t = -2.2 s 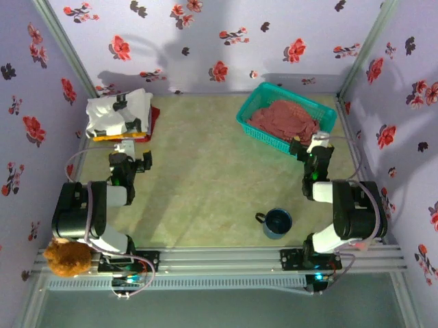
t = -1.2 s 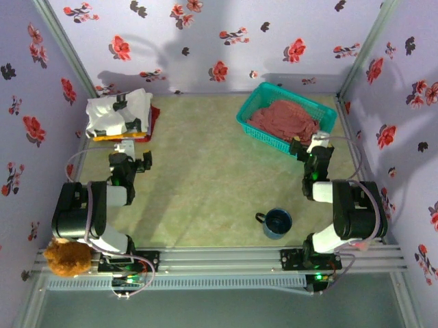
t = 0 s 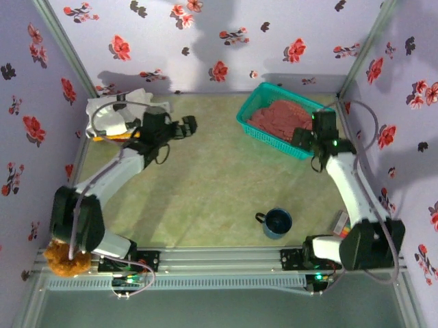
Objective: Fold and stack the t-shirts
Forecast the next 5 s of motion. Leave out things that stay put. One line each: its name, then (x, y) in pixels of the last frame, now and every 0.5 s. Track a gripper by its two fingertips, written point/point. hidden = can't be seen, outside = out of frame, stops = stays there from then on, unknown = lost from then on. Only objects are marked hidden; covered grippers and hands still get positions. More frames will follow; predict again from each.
coral red t-shirt: (284, 122) (285, 122) (302, 131) (309, 141) (307, 135) (311, 124) (316, 115) (315, 118) stops
teal plastic basket: (286, 120) (288, 120) (305, 129) (315, 139) (314, 138) (318, 128) (322, 118) (323, 118) (325, 120) stops
robot's left gripper: (170, 124)/(192, 120) (226, 129)/(239, 117) (264, 125)/(272, 113) (271, 126)/(279, 114) (242, 121)/(253, 110) (235, 132)/(250, 124) (242, 145)/(259, 138) (240, 146)/(258, 140) (239, 146)/(256, 140) (237, 146)/(254, 139) (232, 146)/(250, 140)
robot's right gripper: (300, 138)/(326, 143) (295, 132)/(312, 136) (295, 149)/(314, 157) (290, 148)/(307, 158) (296, 137)/(311, 148) (305, 120)/(316, 134) (311, 110)/(320, 124) (309, 128)/(324, 138) (317, 138)/(337, 145) (312, 129)/(330, 136) (318, 132)/(321, 133)

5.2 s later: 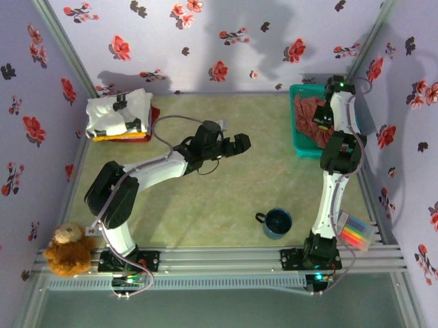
coral red t-shirt: (317, 120) (316, 113) (264, 87) (187, 115) (197, 151) (201, 150) (203, 151) (203, 151) (200, 149) (203, 151) (222, 162)
robot's left gripper: (231, 148)/(249, 142) (213, 144)/(230, 135) (189, 155)/(206, 146) (144, 188)/(164, 176) (149, 195)/(170, 185) (184, 176)/(202, 172) (214, 175)/(229, 173) (220, 178)/(228, 177) (218, 145)/(218, 145) (218, 115)/(218, 115) (264, 136)/(270, 134)
robot's right gripper: (322, 128)/(322, 128) (326, 84)/(327, 84) (252, 22)/(252, 22) (215, 68)/(215, 68) (245, 134)/(246, 134) (258, 142)/(267, 144) (263, 133)/(276, 136) (276, 133)/(289, 137) (272, 136)/(287, 141) (254, 128)/(270, 130) (294, 121)/(312, 128)

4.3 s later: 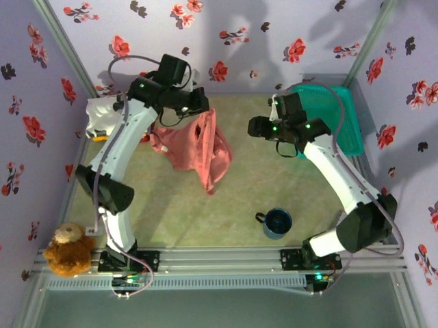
coral red t-shirt: (196, 146) (215, 158) (225, 165) (224, 165) (224, 165) (224, 164) (178, 163) (171, 160) (176, 157) (181, 153) (194, 162)
robot's left gripper: (208, 109)/(208, 109) (254, 130)/(254, 130) (231, 142)/(243, 140) (177, 174)/(189, 169) (178, 174)/(188, 170) (187, 173)/(188, 173) (113, 135)/(113, 135) (120, 164)/(120, 164) (120, 163)/(120, 163) (101, 119)/(101, 119) (94, 134)/(94, 134)
robot's right gripper: (252, 128)/(268, 131) (290, 118)/(308, 124) (293, 125)/(311, 131) (283, 135)/(300, 142) (282, 139)/(299, 145) (281, 144)/(298, 150) (270, 154)/(287, 159) (226, 147)/(239, 151) (211, 150)/(219, 152) (239, 119)/(239, 119) (277, 153)/(278, 153)

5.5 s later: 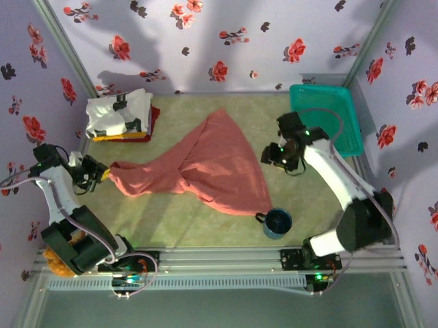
coral red t-shirt: (207, 171) (207, 171) (208, 172) (209, 175) (208, 177) (208, 179) (214, 178) (221, 174) (225, 171) (228, 169) (228, 169)
robot's left gripper: (108, 171)/(108, 171) (112, 175)/(112, 175) (113, 175)/(113, 175) (114, 173)/(114, 173) (115, 173)/(115, 173) (116, 173)/(116, 173) (121, 160)/(121, 160) (167, 105)/(167, 105) (184, 105)/(190, 96) (171, 141)/(177, 135) (170, 144)/(177, 137)
robot's right gripper: (265, 162)/(278, 166) (230, 116)/(238, 118) (224, 125)/(230, 127) (246, 160)/(254, 163) (256, 152)/(265, 155) (262, 150)/(267, 151) (274, 149)/(274, 149) (286, 131)/(286, 131) stops

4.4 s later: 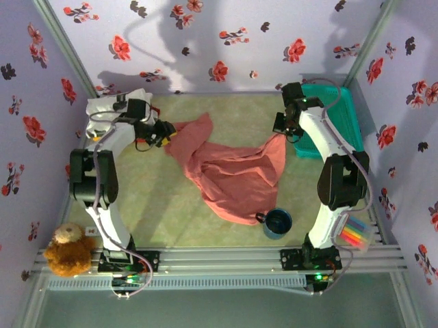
coral red t-shirt: (228, 169) (228, 169) (228, 169) (228, 169) (225, 155) (214, 144) (203, 132) (202, 134) (212, 143) (220, 143) (220, 143)
robot's left gripper: (170, 139)/(175, 133) (171, 143)/(177, 137) (174, 145)/(179, 140) (174, 141)/(174, 141) (147, 96)/(147, 96) (107, 48)/(107, 48) (70, 34)/(70, 34) (68, 41)/(68, 41) (136, 66)/(136, 66) (153, 82)/(163, 73) (139, 96)/(151, 85)
robot's right gripper: (284, 132)/(284, 132) (283, 132)/(284, 133) (283, 133)/(284, 133) (284, 134)/(284, 134) (299, 126)/(299, 126) (322, 103)/(323, 104) (356, 75)/(356, 75) (362, 68)/(363, 68) (302, 81)/(302, 81) (285, 84)/(299, 85) (300, 107)/(317, 111)

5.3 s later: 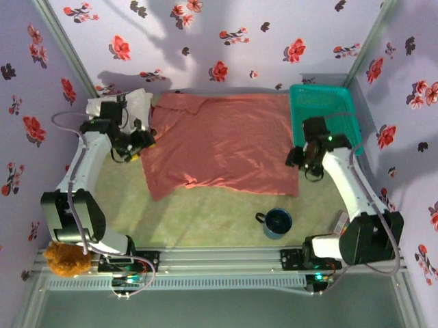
coral red t-shirt: (220, 143) (220, 143) (220, 143) (220, 143) (220, 143) (220, 149) (219, 155) (219, 161) (220, 163) (219, 154) (220, 147)
robot's left gripper: (140, 154)/(153, 144) (145, 197)/(155, 189) (149, 199)/(157, 193) (147, 183)/(147, 183) (143, 177)/(143, 177) (135, 180)/(135, 180) (134, 199)/(134, 198) (136, 211)/(136, 211) (138, 211)/(139, 211) (140, 178)/(140, 178) (143, 153)/(143, 153)
robot's right gripper: (291, 163)/(307, 169) (288, 186)/(300, 194) (289, 190)/(299, 197) (290, 190)/(301, 197) (290, 193)/(298, 199) (300, 193)/(300, 193) (302, 201)/(303, 201) (306, 202)/(306, 202) (306, 205)/(306, 206) (303, 185)/(303, 185) (302, 171)/(302, 171)

